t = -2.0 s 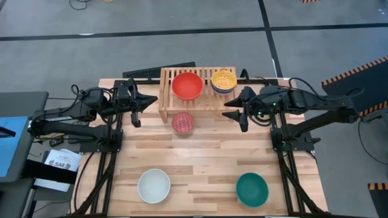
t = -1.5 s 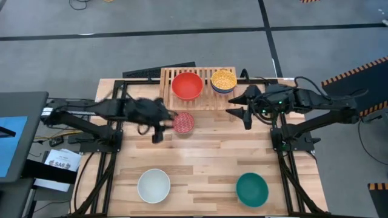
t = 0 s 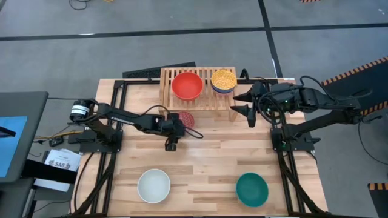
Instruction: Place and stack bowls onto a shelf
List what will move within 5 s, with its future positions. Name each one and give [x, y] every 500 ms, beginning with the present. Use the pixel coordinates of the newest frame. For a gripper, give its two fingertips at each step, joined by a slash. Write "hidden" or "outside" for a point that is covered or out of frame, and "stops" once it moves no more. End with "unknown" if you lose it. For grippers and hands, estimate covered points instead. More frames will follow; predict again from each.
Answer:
red patterned bowl: [183, 123] [183, 125] [185, 123] [198, 102] [211, 81] [216, 76] [221, 72] stops
robot's left gripper: [182, 131]/[181, 137] [181, 135]/[181, 135] [182, 139]/[182, 139] [197, 108]/[197, 108] [209, 94]/[209, 94] [213, 88]/[213, 88] [218, 85]/[218, 85] stops
robot's right gripper: [230, 107]/[233, 98] [230, 107]/[233, 98] [232, 105]/[234, 96] [235, 98]/[237, 89] [235, 97]/[237, 88] [232, 98]/[235, 89] stops

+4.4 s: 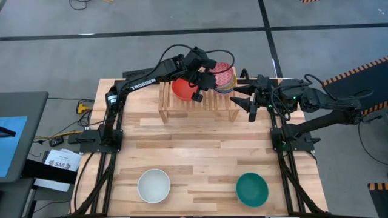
robot's left gripper: [217, 86]/[217, 86] [217, 86]/[216, 86] [217, 86]/[216, 86] [217, 85]/[216, 86] [217, 85]/[216, 86] [218, 83]/[217, 85] [218, 83]/[217, 85] [218, 83]/[217, 85] [218, 83]/[217, 85] [218, 83]/[217, 86] [220, 78]/[218, 86]

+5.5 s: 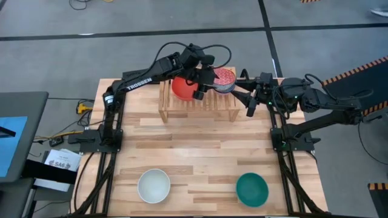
robot's left gripper: [219, 79]/[217, 87] [214, 73]/[214, 78] [221, 79]/[221, 79] [220, 75]/[220, 75] [217, 77]/[217, 77] [217, 79]/[217, 79] [218, 77]/[218, 77] [219, 75]/[219, 75] [223, 74]/[223, 74] [224, 80]/[224, 80] [224, 85]/[224, 85]
robot's right gripper: [231, 91]/[235, 83] [232, 85]/[236, 78] [232, 86]/[236, 78] [232, 87]/[236, 79] [232, 86]/[236, 79] [226, 87]/[231, 80] [228, 77]/[234, 71] [235, 74]/[238, 72] [235, 72]/[235, 72] [234, 76]/[234, 76] [231, 76]/[231, 76]

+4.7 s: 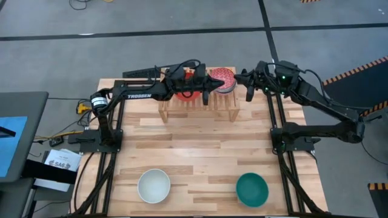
robot's left gripper: [225, 82]/[225, 82] [223, 84]/[223, 84] [220, 81]/[220, 81] [219, 80]/[219, 80] [219, 80]/[219, 80] [214, 70]/[214, 70] [189, 83]/[189, 83] [170, 88]/[170, 88] [169, 95]/[169, 95] [169, 93]/[169, 93] [169, 92]/[169, 92]
robot's right gripper: [234, 76]/[234, 76] [227, 75]/[227, 75] [234, 71]/[234, 71] [234, 76]/[234, 76] [238, 76]/[238, 76] [243, 72]/[243, 72] [226, 83]/[227, 79] [210, 95]/[212, 87] [212, 92]/[216, 84] [212, 95]/[216, 88] [215, 90]/[216, 89]

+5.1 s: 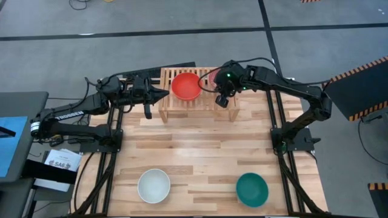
red patterned bowl: [221, 79] [218, 76] [211, 74] [210, 100] [210, 131] [205, 136] [198, 137] stops
robot's left gripper: [169, 92]/[169, 92] [169, 91]/[169, 91] [168, 92]/[168, 92] [161, 91]/[161, 91] stops
robot's right gripper: [215, 89]/[216, 89] [213, 85]/[213, 85] [207, 83]/[208, 82] [209, 128]/[209, 127] [213, 144]/[212, 143] [205, 149]/[204, 148] [197, 151]/[197, 150] [196, 152]/[195, 149] [206, 150]/[205, 141] [224, 131]/[227, 122] [224, 95]/[229, 86]

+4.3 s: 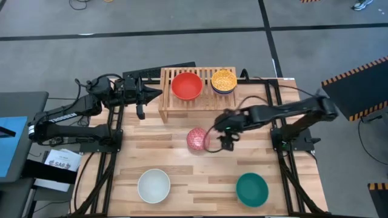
yellow patterned bowl: [224, 80] [224, 80] [224, 80] [224, 80] [225, 79] [226, 77] [226, 69] [221, 101] [222, 128] [228, 132] [231, 133]
robot's right gripper: [218, 138]/[219, 128] [226, 101]/[231, 92] [221, 95]/[224, 86] [220, 93]/[222, 86] [222, 93]/[223, 90] [222, 92]/[223, 89] [221, 81]/[221, 80] [214, 115]/[214, 114] [232, 145]/[233, 145] [226, 142]/[227, 142] [227, 144]/[227, 143]

